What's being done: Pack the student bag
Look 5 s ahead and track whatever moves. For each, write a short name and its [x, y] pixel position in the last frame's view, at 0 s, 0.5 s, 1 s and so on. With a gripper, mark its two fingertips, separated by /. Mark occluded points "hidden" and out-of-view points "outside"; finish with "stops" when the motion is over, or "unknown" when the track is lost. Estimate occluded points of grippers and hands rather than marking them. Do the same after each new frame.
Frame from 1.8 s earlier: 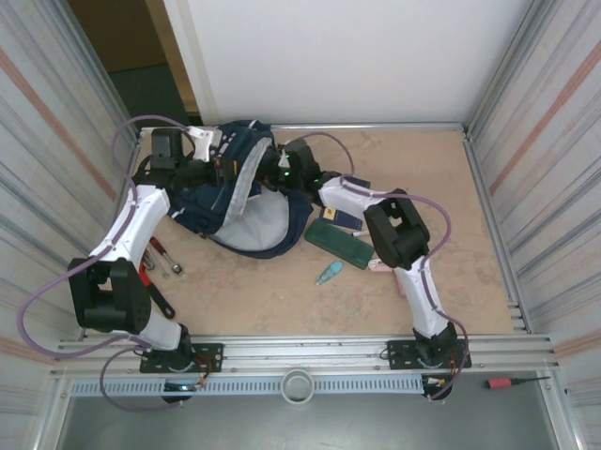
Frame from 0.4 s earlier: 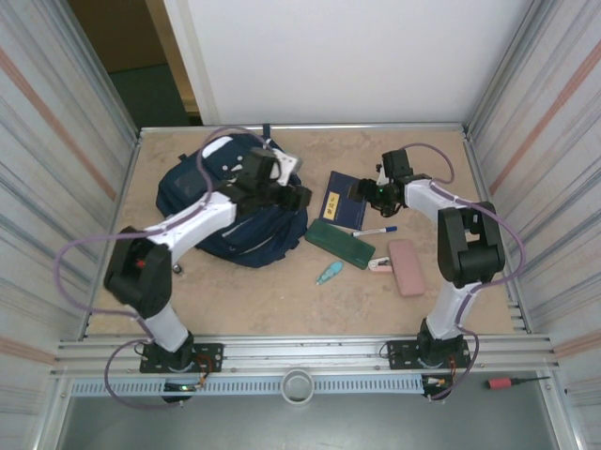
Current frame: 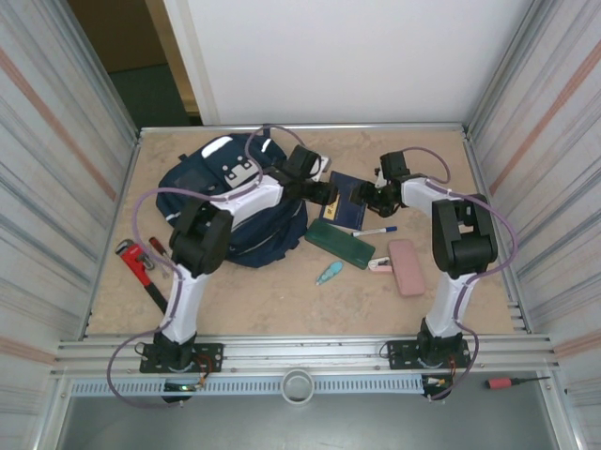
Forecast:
blue notebook with yellow label: [344, 201] [343, 201] [343, 198] [341, 195] [341, 192] [342, 192] [344, 194] [346, 196] [349, 182] [353, 168] [329, 178]
left gripper: [333, 202]/[337, 190] [333, 207]/[338, 196] [331, 203]/[334, 193] [330, 203]/[334, 193] [330, 203]/[334, 192] [331, 204]/[335, 193] [332, 204]/[335, 193] [333, 204]/[336, 194] [306, 215]/[311, 206] [279, 227]/[286, 217] [263, 212]/[268, 203]
right gripper: [350, 201]/[355, 188] [349, 202]/[354, 189] [358, 197]/[362, 187] [353, 189]/[357, 178] [347, 181]/[352, 170] [345, 180]/[351, 169] [350, 188]/[354, 177] [354, 196]/[357, 186] [358, 184]/[361, 174] [362, 172]/[365, 162] [337, 178]/[341, 168]

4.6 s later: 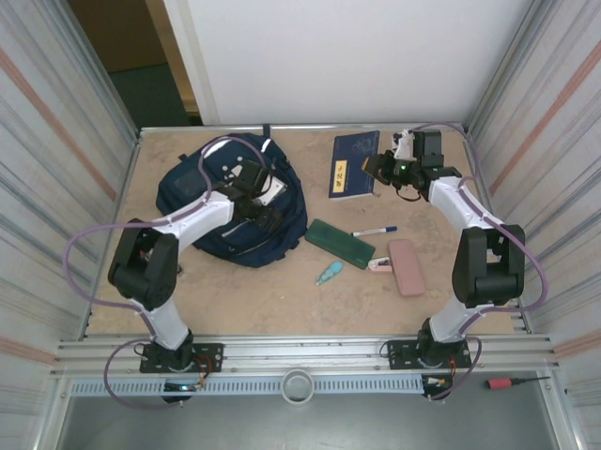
navy backpack: [235, 200] [237, 199] [239, 198] [240, 196] [248, 196] [274, 198] [257, 193] [239, 188] [237, 185] [257, 183] [255, 182]
blue notebook with yellow label: [354, 165] [323, 181] [291, 197] [259, 199] [242, 192] hidden hidden hidden hidden hidden hidden
left gripper: [273, 229]/[281, 219] [260, 208]/[265, 199] [247, 187]/[248, 179] [240, 174]/[240, 167] [244, 176]/[244, 168] [258, 181]/[258, 173] [257, 180]/[256, 171] [257, 179]/[254, 168] [265, 175]/[262, 163] [287, 167]/[285, 154] [270, 188]/[267, 177]
right gripper: [362, 170]/[366, 159] [330, 180]/[334, 170] [298, 191]/[302, 180] [267, 193]/[271, 182] [266, 195]/[270, 183] [306, 201]/[309, 187] [312, 203]/[315, 190] [318, 206]/[321, 192] [317, 210]/[319, 197] [305, 216]/[306, 203] [303, 212]/[304, 200]

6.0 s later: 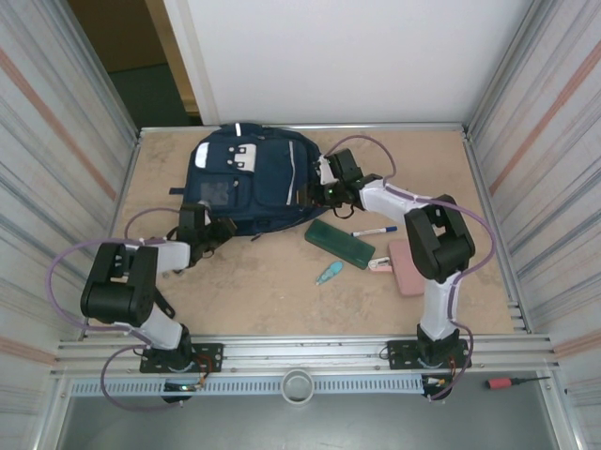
navy backpack: [252, 180] [257, 178] [262, 176] [264, 176] [264, 176] [262, 177] [260, 178] [258, 179] stops
left gripper: [234, 232]/[232, 223] [236, 228]/[231, 218] [238, 224]/[231, 214] [238, 221]/[230, 212] [236, 222]/[228, 212] [231, 222]/[222, 211] [235, 218]/[230, 206] [250, 219]/[247, 207] [283, 228]/[278, 221] [278, 222]/[273, 215] [275, 221]/[269, 213]
right gripper: [298, 203]/[299, 192] [276, 227]/[276, 216] [260, 246]/[258, 234] [265, 245]/[263, 232] [268, 244]/[266, 231] [283, 242]/[281, 229] [291, 233]/[289, 222] [298, 224]/[296, 214] [303, 218]/[302, 208] [311, 214]/[310, 203] [315, 209]/[314, 199]

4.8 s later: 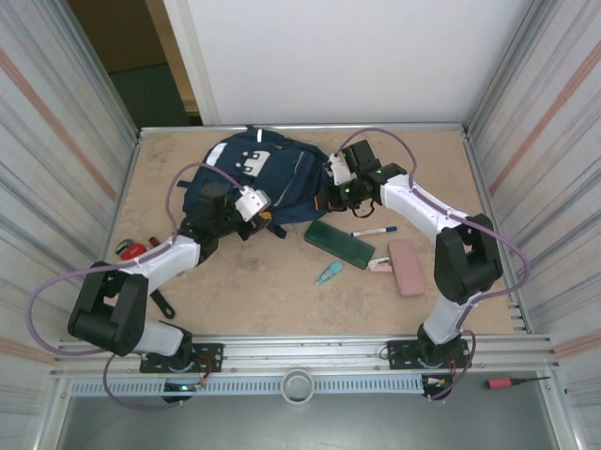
navy backpack: [256, 182] [256, 185] [255, 189] [254, 192] [251, 196] [254, 200] [249, 201] [249, 205] stops
left gripper: [271, 219]/[267, 214] [279, 223]/[273, 213] [287, 226]/[279, 211] [295, 230]/[285, 210] [279, 218]/[273, 211] [285, 226]/[276, 202] [292, 219]/[285, 211] [265, 216]/[259, 207] [285, 219]/[276, 197] [287, 217]/[279, 206] [278, 216]/[270, 205]
right gripper: [316, 208]/[316, 198] [313, 211]/[312, 201] [310, 214]/[309, 203] [307, 217]/[305, 206] [313, 213]/[311, 202] [313, 213]/[311, 202] [302, 216]/[300, 204] [310, 206]/[309, 196] [300, 209]/[298, 198] [297, 210]/[295, 199] [306, 200]/[306, 189]

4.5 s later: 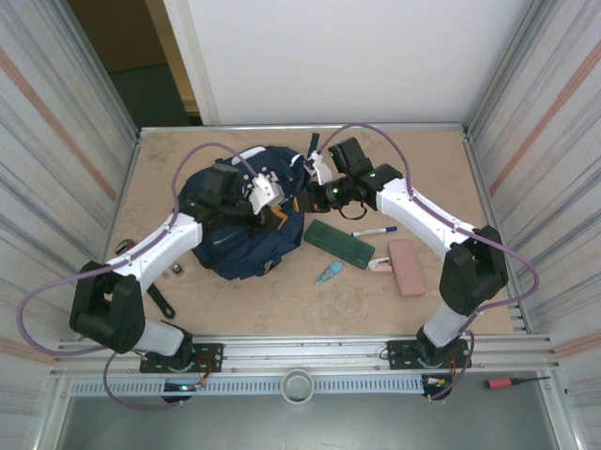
navy backpack: [244, 211] [248, 210] [253, 208] [259, 205] [265, 201] [277, 196] [311, 185] [306, 174] [302, 173] stops
left gripper: [287, 217]/[279, 206] [278, 216]/[270, 205] [271, 215]/[263, 205] [276, 216]/[268, 206] [280, 217]/[272, 208] [281, 215]/[275, 206] [269, 201]/[269, 193] [249, 181]/[249, 173] [258, 190]/[259, 181] [275, 207]/[277, 197] [292, 224]/[296, 213]
right gripper: [297, 210]/[295, 199] [306, 200]/[306, 189] [315, 190]/[316, 180] [319, 180]/[321, 170] [324, 169]/[327, 160] [332, 166]/[336, 156] [353, 187]/[357, 177] [335, 211]/[338, 200] [326, 216]/[328, 205] [321, 216]/[323, 205] [316, 216]/[317, 205]

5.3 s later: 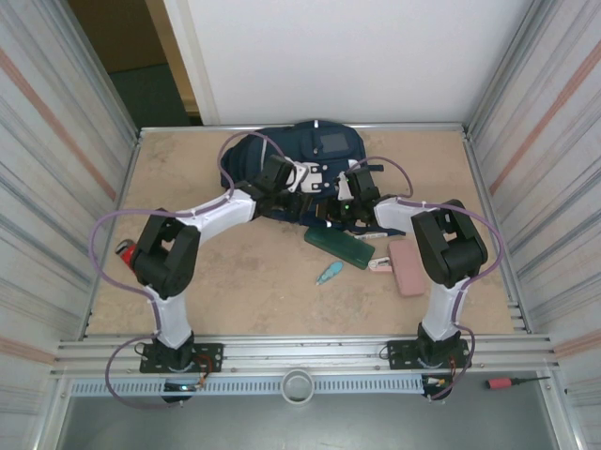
navy backpack: [299, 175] [299, 175] [299, 175] [299, 175] [299, 175] [299, 175] [299, 175] [300, 175] [303, 175] [309, 177] [312, 177]
left gripper: [308, 210]/[312, 199] [308, 210]/[313, 202] [305, 210]/[311, 202] [302, 209]/[308, 201] [294, 205]/[299, 196] [281, 202]/[283, 192] [282, 202]/[284, 192] [286, 203]/[288, 194] [279, 202]/[282, 193] [275, 198]/[277, 188] [294, 197]/[296, 188]
right gripper: [316, 216]/[317, 205] [317, 216]/[318, 205] [318, 216]/[319, 205] [319, 216]/[320, 205] [321, 216]/[322, 205] [321, 213]/[324, 203] [320, 203]/[325, 193] [325, 200]/[331, 191] [334, 199]/[340, 190] [338, 193]/[345, 184] [340, 189]/[345, 178]

